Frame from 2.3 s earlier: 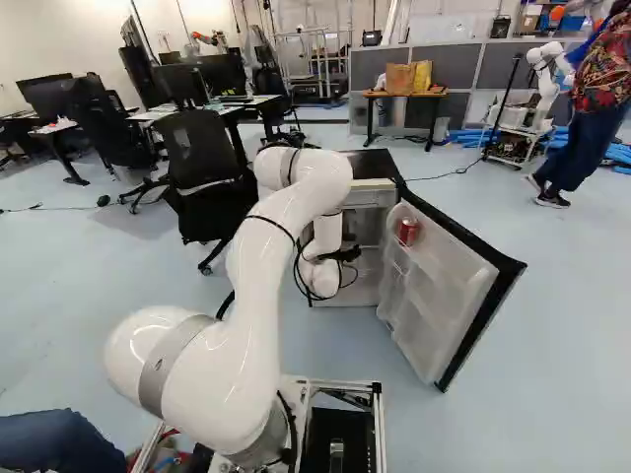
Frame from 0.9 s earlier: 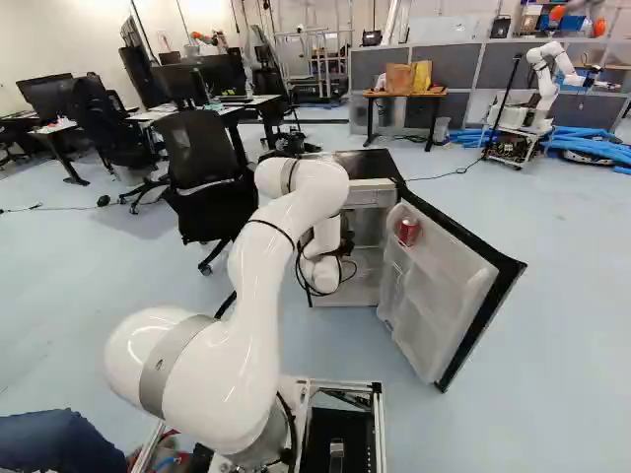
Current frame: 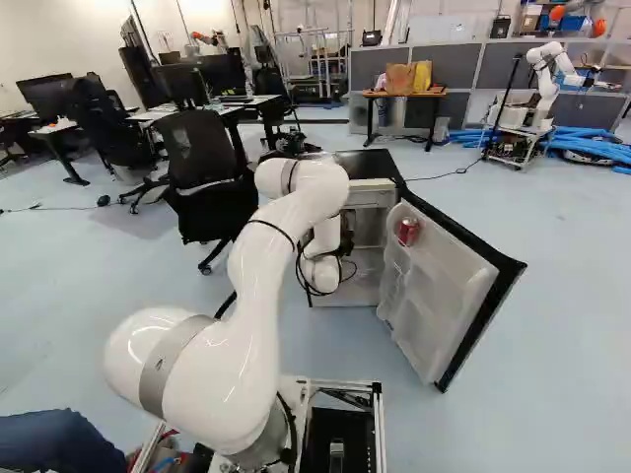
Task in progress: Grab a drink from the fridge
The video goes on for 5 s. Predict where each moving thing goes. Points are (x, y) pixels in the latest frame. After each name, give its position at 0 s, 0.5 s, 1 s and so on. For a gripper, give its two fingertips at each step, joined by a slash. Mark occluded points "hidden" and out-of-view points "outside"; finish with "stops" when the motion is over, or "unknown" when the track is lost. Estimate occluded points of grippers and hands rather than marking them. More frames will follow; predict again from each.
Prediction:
black gripper with orange fingertips: (319, 241)/(351, 245) (320, 238)/(351, 242) (322, 235)/(352, 237) (327, 232)/(349, 235) (331, 232)/(346, 234) (331, 232)/(346, 234) (331, 232)/(346, 234) (331, 231)/(346, 233) (330, 231)/(346, 233) stops

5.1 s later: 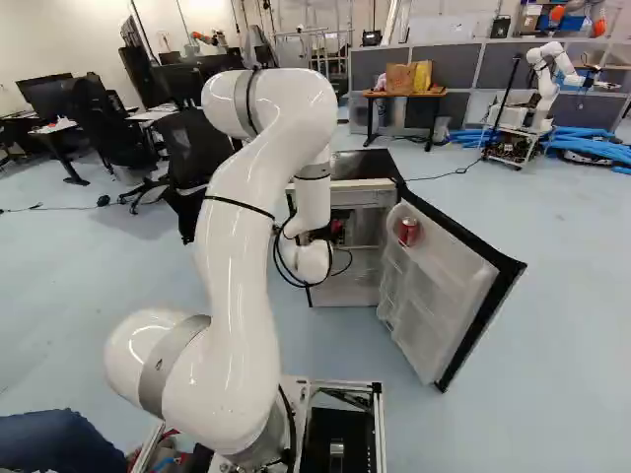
red soda can: (334, 231) (331, 230) (329, 228) (327, 222) (326, 213) (329, 201) (333, 189) (335, 176) (336, 164) (336, 156) (336, 151)
black gripper with orange fingertips: (325, 231)/(342, 234) (322, 231)/(339, 234) (320, 229)/(337, 232) (318, 223)/(336, 226) (317, 214)/(335, 217) (320, 201)/(339, 205) (324, 189)/(343, 193) (326, 176)/(345, 180) (327, 164)/(346, 168) (327, 156)/(346, 160) (327, 152)/(346, 155)

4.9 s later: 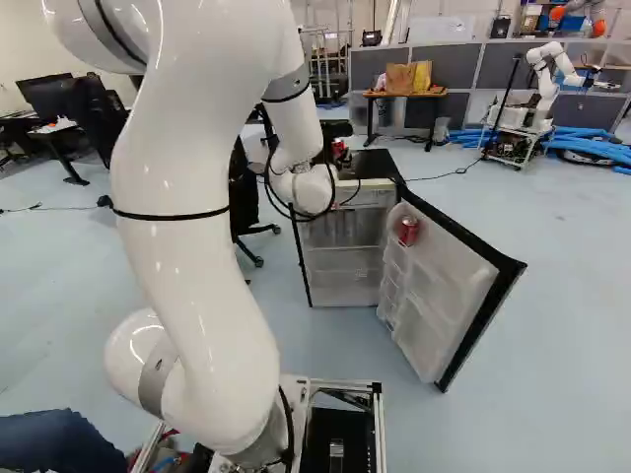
black gripper with orange fingertips: (327, 152)/(346, 155) (328, 153)/(346, 156) (328, 154)/(346, 157) (328, 155)/(345, 157) (326, 155)/(343, 157) (324, 155)/(341, 157) (320, 154)/(346, 156) (317, 154)/(350, 156) stops

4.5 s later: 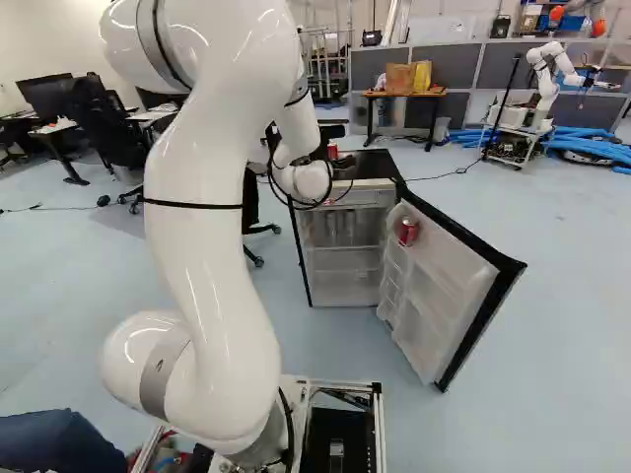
black gripper with orange fingertips: (314, 158)/(352, 160) (315, 158)/(356, 162) (321, 161)/(365, 167) (333, 168)/(379, 177) (347, 177)/(395, 188) (363, 189)/(411, 201) (377, 197)/(427, 213) (388, 204)/(439, 225) (403, 207)/(452, 233) (420, 203)/(469, 230) (435, 198)/(483, 224)

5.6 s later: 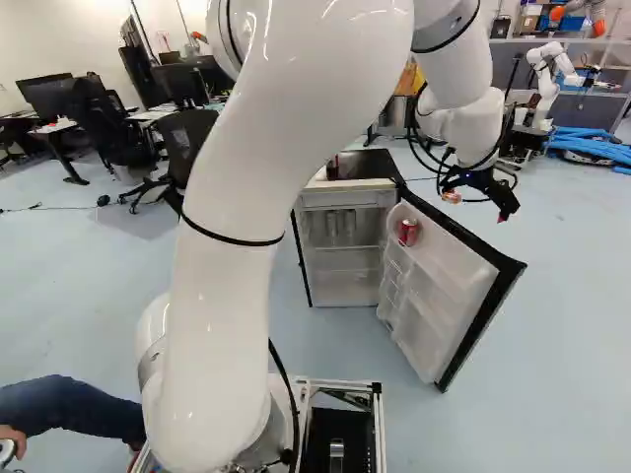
black mini fridge door with white lining: (443, 286) (443, 286) (443, 286) (443, 286) (443, 286) (443, 286) (435, 288) (424, 290) (408, 292) (392, 294) (376, 290)
black gripper with orange fingertips: (450, 196)/(499, 221) (453, 201)/(501, 231) (454, 207)/(498, 236) (451, 215)/(493, 246) (448, 218)/(491, 249) (446, 219)/(490, 251) (442, 221)/(482, 255) (436, 225)/(473, 259) (425, 230)/(463, 262) (415, 235)/(453, 266) (403, 238)/(439, 269)

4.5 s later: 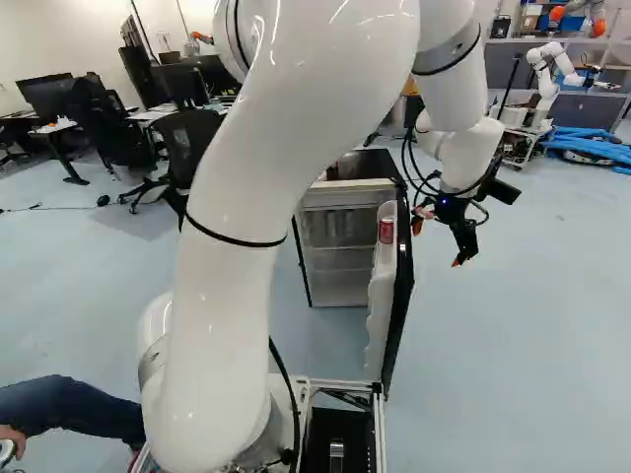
black mini fridge door with white lining: (392, 294) (376, 290) (367, 285) (361, 280) (357, 276) (353, 271) (351, 268) (349, 265) (347, 261) (346, 257) (345, 254)
black gripper with orange fingertips: (415, 235)/(453, 266) (403, 238)/(439, 269) (389, 241)/(425, 271) (374, 244)/(411, 272) (359, 247)/(398, 273) (344, 249)/(385, 271) (329, 249)/(372, 266) (321, 245)/(364, 257) (317, 236)/(359, 245) (313, 229)/(354, 235) (311, 225)/(351, 231)

